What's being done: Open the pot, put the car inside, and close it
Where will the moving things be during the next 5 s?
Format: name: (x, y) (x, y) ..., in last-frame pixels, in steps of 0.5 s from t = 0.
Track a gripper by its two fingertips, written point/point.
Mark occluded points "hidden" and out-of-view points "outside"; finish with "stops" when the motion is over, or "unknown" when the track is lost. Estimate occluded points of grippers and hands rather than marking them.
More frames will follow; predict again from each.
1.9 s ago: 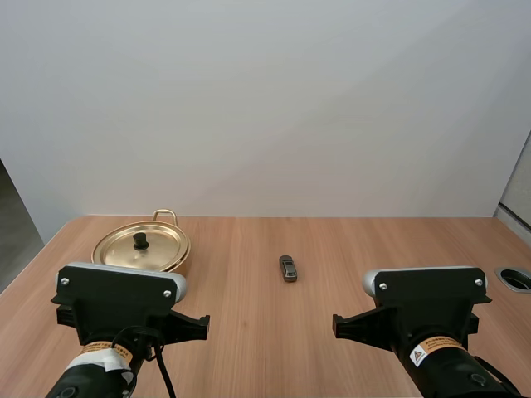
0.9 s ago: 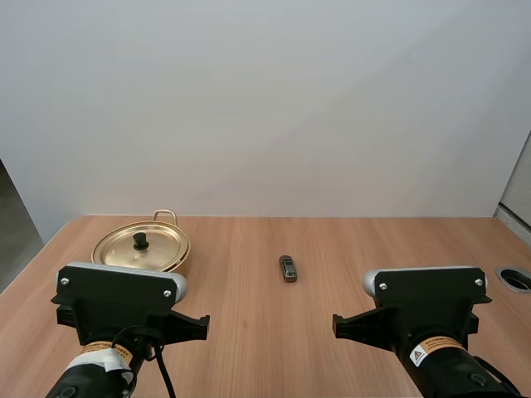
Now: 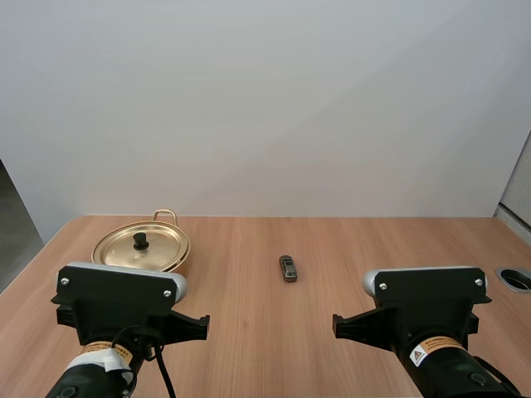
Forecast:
gold pot lid with black knob: (139, 249) (139, 249) (139, 249) (139, 249) (139, 249) (139, 249) (139, 249) (139, 249) (139, 249) (146, 248) (152, 247)
robot's left gripper: (162, 285)/(162, 285) (160, 285)/(160, 285) (160, 285)/(160, 285) (141, 211)/(141, 211) (82, 112)/(82, 112) (118, 203)/(118, 203) (125, 218)/(131, 219) (104, 206)/(149, 212) (116, 233)/(157, 235) (144, 229)/(182, 236) (150, 228)/(187, 234)
robot's right gripper: (383, 295)/(383, 295) (383, 295)/(383, 295) (381, 295)/(381, 295) (395, 231)/(395, 231) (406, 133)/(406, 133) (325, 183)/(325, 183) (284, 227)/(284, 227) (271, 229)/(308, 216) (276, 237)/(313, 221) stops

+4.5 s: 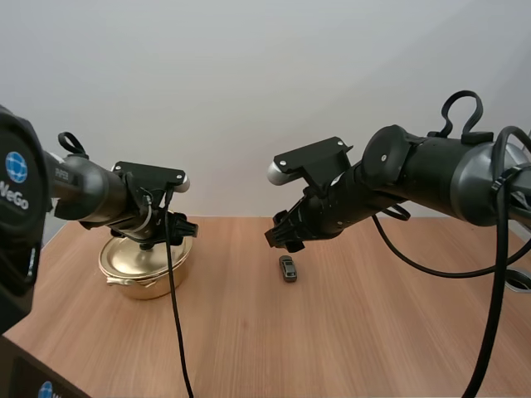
gold pot lid with black knob: (146, 248) (152, 247) (155, 247) (159, 246) (156, 217) (141, 180) (109, 170) (88, 176) (85, 182) (86, 184) (86, 193)
gold two-handled pot: (145, 260) (149, 259) (153, 258) (158, 258) stops
robot's left gripper: (144, 229)/(182, 236) (150, 228)/(187, 234) (151, 230)/(188, 236) (153, 241)/(189, 247) (160, 220)/(174, 223) (149, 161)/(166, 164) (99, 140)/(122, 146) (83, 150)/(109, 157) (78, 155)/(105, 162) (81, 156)/(108, 163) (82, 167)/(109, 173)
robot's right gripper: (276, 239)/(313, 223) (276, 240)/(312, 224) (276, 243)/(312, 227) (276, 243)/(313, 227) (278, 243)/(314, 226) (279, 239)/(314, 223) (280, 272)/(311, 257) (280, 277)/(309, 262) (278, 286)/(306, 270) (277, 291)/(303, 274) (281, 286)/(294, 279)

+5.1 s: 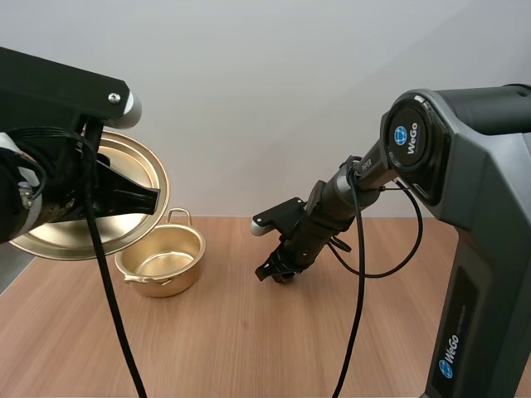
gold pot lid with black knob: (85, 195) (32, 217) (13, 224) (2, 228) (3, 229) (3, 229) (3, 229) (45, 243) (115, 267) (132, 254) (148, 240)
dark gray toy car: (284, 270) (245, 231) (198, 225) (168, 227) (162, 242) (161, 254) (162, 262) hidden hidden hidden hidden
robot's left gripper: (82, 168)/(108, 174) (14, 176)/(54, 184) outside outside outside outside outside outside/(20, 210) (107, 240)/(128, 245) (137, 222)/(154, 227) (155, 207)/(170, 211)
robot's right gripper: (281, 286)/(294, 279) (248, 239)/(260, 231) (183, 252)/(195, 240) (165, 236)/(177, 227) (161, 247)/(172, 238) (161, 253)/(173, 245) (143, 263)/(168, 245) (183, 187)/(210, 170) (273, 141)/(305, 135) (292, 162)/(325, 165) (289, 151)/(326, 153)

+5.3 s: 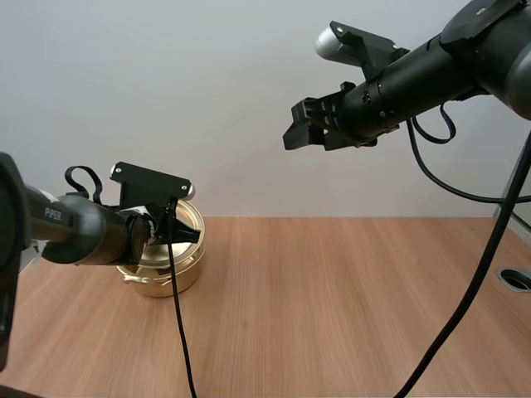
gold pot lid with black knob: (158, 232) (160, 237) (161, 242) (162, 246) stops
robot's left gripper: (159, 217)/(173, 221) (161, 229)/(175, 232) (161, 230)/(175, 232) (162, 233)/(176, 236) (160, 231)/(177, 233) (151, 212)/(188, 219) (151, 210)/(187, 218) (154, 135)/(154, 135) (129, 75)/(129, 75) (152, 179)/(153, 179) (153, 244)/(153, 244)
robot's right gripper: (289, 140)/(328, 142) (289, 138)/(328, 140) (289, 138)/(328, 140) (289, 138)/(328, 140) (288, 138)/(328, 140) (288, 138)/(328, 140) (289, 138)/(328, 140) (335, 141)/(336, 141) (358, 147)/(358, 147) (375, 194)/(375, 194) (345, 229)/(345, 229)

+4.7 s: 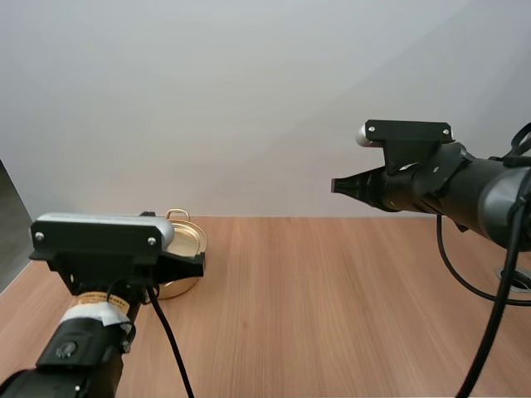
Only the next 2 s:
robot's left gripper: (156, 220)/(156, 220) (154, 264)/(154, 264) (156, 283)/(156, 283) stops
robot's right gripper: (373, 189)/(373, 189) (353, 253)/(353, 253) (384, 257)/(384, 257) (372, 270)/(372, 270) (365, 295)/(365, 295)

